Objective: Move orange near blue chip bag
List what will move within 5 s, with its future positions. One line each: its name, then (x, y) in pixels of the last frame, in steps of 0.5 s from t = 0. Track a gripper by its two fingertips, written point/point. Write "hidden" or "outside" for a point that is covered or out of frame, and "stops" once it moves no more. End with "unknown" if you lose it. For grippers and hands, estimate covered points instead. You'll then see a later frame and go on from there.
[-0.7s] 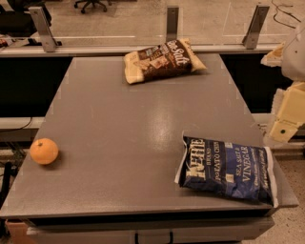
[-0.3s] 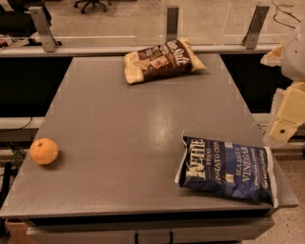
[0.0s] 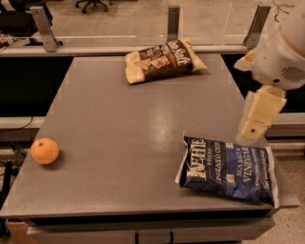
orange: (44, 151) (44, 151) (44, 151) (44, 151) (44, 151) (44, 151) (44, 151) (44, 151) (44, 151) (45, 150) (54, 141)
robot gripper: (243, 142)/(235, 66) (191, 140)/(184, 73) (163, 142)/(157, 77) (147, 145)/(141, 80) (131, 148)/(126, 82) (99, 156)/(96, 89) (75, 167)/(75, 100) (54, 175)/(57, 107) (42, 173)/(46, 122) (35, 166)/(40, 137) (45, 154)/(50, 131)

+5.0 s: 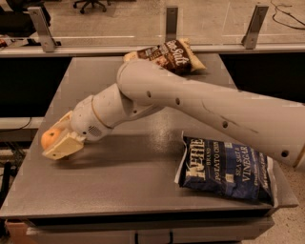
orange: (54, 141) (83, 119) (108, 104) (131, 96) (154, 97) (177, 101) (188, 108) (190, 113) (193, 118) (198, 122) (198, 120)
robot gripper: (45, 154)/(50, 131) (75, 131)/(79, 109) (100, 116)/(105, 95) (124, 107)/(128, 87) (147, 108)/(152, 89) (169, 112)/(174, 93) (180, 118)/(186, 99) (182, 123)/(188, 104) (184, 132)/(192, 105) (186, 141)/(199, 100) (194, 138)/(209, 91)

